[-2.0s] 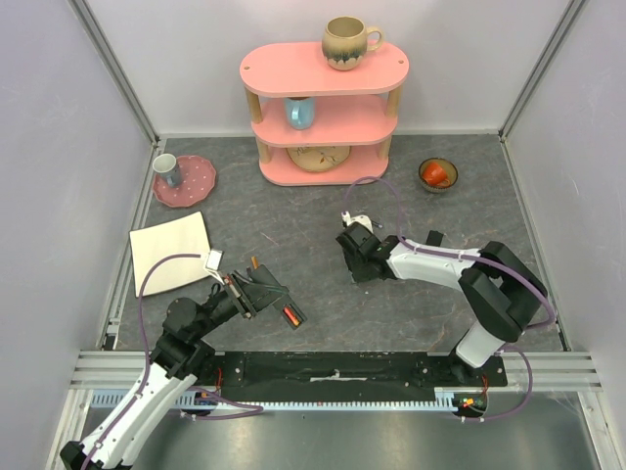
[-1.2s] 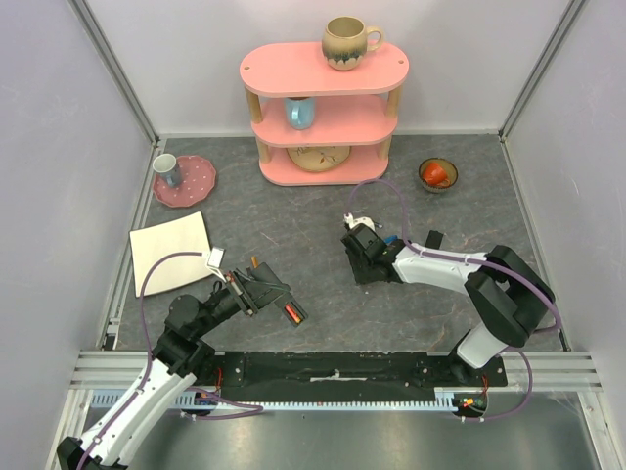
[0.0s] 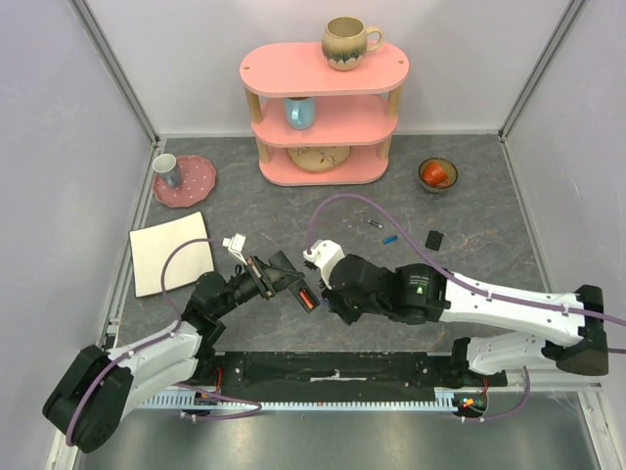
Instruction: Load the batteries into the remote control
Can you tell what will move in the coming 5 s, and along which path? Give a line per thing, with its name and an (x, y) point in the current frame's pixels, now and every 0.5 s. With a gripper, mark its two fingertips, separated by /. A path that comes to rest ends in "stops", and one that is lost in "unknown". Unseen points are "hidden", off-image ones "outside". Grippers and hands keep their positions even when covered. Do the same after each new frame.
purple and blue battery: (325, 302) hidden hidden hidden (304, 293) (305, 292) (306, 292) (307, 292) (309, 294) stops
robot's right gripper: (331, 304)/(331, 304) (323, 306)/(323, 306) (317, 300)/(317, 300) (313, 299)/(313, 299) (312, 296)/(312, 296) (311, 294)/(311, 294) (309, 295)/(312, 292) (309, 295)/(316, 287) (298, 284)/(311, 273) (323, 274)/(343, 259) (327, 301)/(339, 280)

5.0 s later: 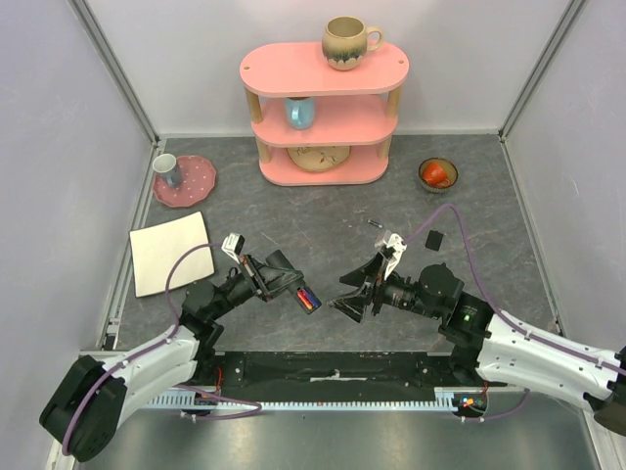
robot's right gripper: (327, 302)/(338, 280) (319, 310)/(327, 288) (317, 308)/(325, 290) (313, 306)/(320, 291) (309, 305)/(313, 295) (308, 305)/(311, 297) (310, 309)/(313, 300) (311, 312)/(315, 301) (312, 313)/(317, 301) (311, 312)/(315, 298) (304, 303)/(310, 295)

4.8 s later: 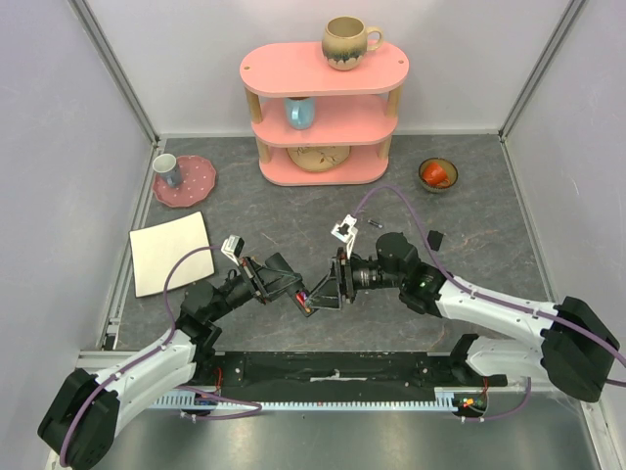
robot's right gripper: (305, 303)/(311, 294) (302, 297)/(305, 292) (301, 297)/(305, 293) (302, 300)/(305, 297) (302, 303)/(306, 302) (302, 304)/(304, 304) (303, 304)/(304, 304) (303, 304)/(307, 304) (302, 304)/(309, 304) (373, 217)/(392, 221) (425, 236)/(445, 242)

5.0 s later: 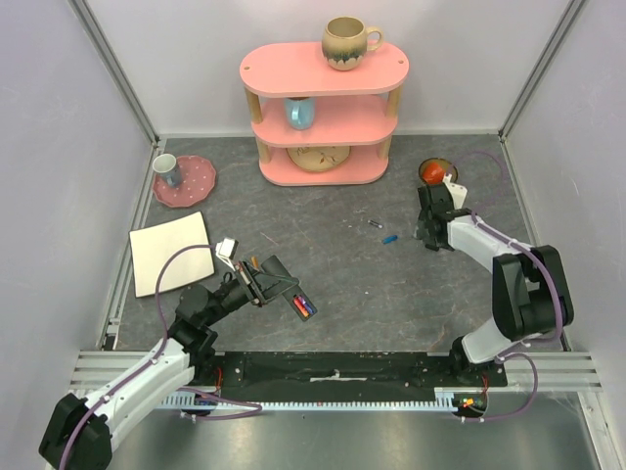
black remote control: (290, 288) (290, 288) (290, 288) (290, 288) (290, 288) (294, 287) (300, 279) (307, 275) stops
purple and blue battery: (307, 305) (307, 305) (307, 305) (307, 305) (308, 305) (311, 303) (318, 294) hidden hidden hidden hidden
black battery cover: (434, 240) (434, 240) (432, 240) (431, 242) (427, 251) (397, 262) (350, 275) (329, 286) (323, 289) stops
robot's left gripper: (297, 279)/(297, 279) (297, 279)/(297, 279) (297, 279)/(297, 279) (298, 279)/(298, 279) (299, 279)/(299, 279) (302, 280)/(302, 279) (308, 270)/(309, 270) (315, 264)/(315, 263) stops
robot's right gripper: (425, 237)/(445, 243) (426, 238)/(446, 243) (424, 234)/(440, 238) (424, 235)/(440, 239) (425, 240)/(437, 243) (385, 257)/(397, 256) (342, 271)/(354, 265) (322, 285)/(333, 276) (321, 285)/(332, 276) (322, 288)/(333, 279) (319, 291)/(330, 282)

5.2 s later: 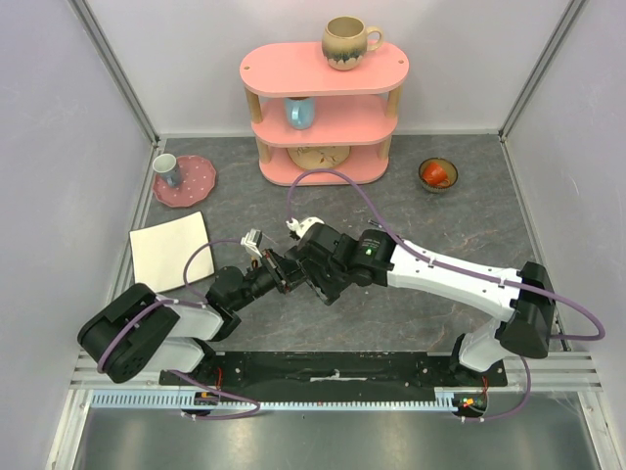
black battery cover: (323, 292) (324, 294) (325, 297) (326, 298) (326, 298) (326, 300) (328, 301) (329, 301) stops
robot's left gripper: (319, 266)/(319, 265) (319, 267)/(319, 266) (320, 270)/(320, 269) (320, 270)/(320, 269) (320, 270)/(320, 269) (322, 272)/(322, 271) (323, 276)/(324, 275) stops

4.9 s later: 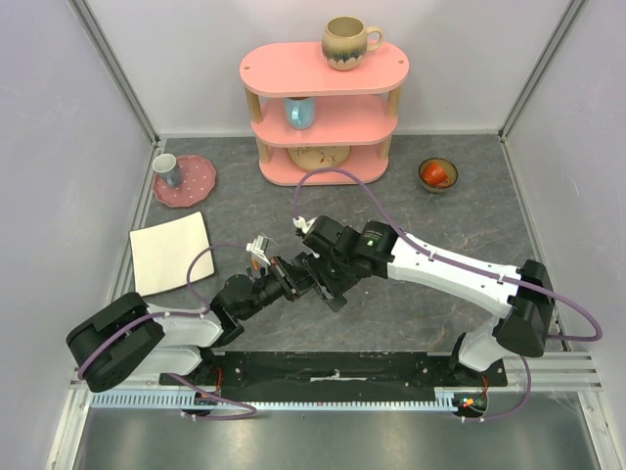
black remote control: (319, 282) (319, 281) (318, 275) (302, 238) (299, 266) (311, 270) (313, 266) (315, 252) (350, 240) (354, 246) (350, 251)
black battery cover: (334, 300) (334, 299) (333, 295) (310, 253) hidden hidden hidden hidden hidden hidden hidden
robot's left gripper: (328, 274)/(328, 274) (328, 273)/(328, 273) (327, 267)/(328, 267) (305, 230)/(307, 229) (305, 260)/(307, 259) (315, 262)/(317, 261) (320, 258)/(321, 256) (301, 238)/(316, 221) (278, 246)/(289, 232) (277, 274)/(287, 262) (280, 278)/(289, 267)
robot's right gripper: (324, 293)/(335, 286) (325, 293)/(335, 286) (320, 281)/(334, 272) (365, 275)/(383, 267) (340, 274)/(364, 262) (308, 276)/(336, 258) (320, 271)/(323, 269) (326, 268)/(328, 266) (357, 250)/(358, 250) (350, 256)/(351, 257) (346, 259)/(351, 262)

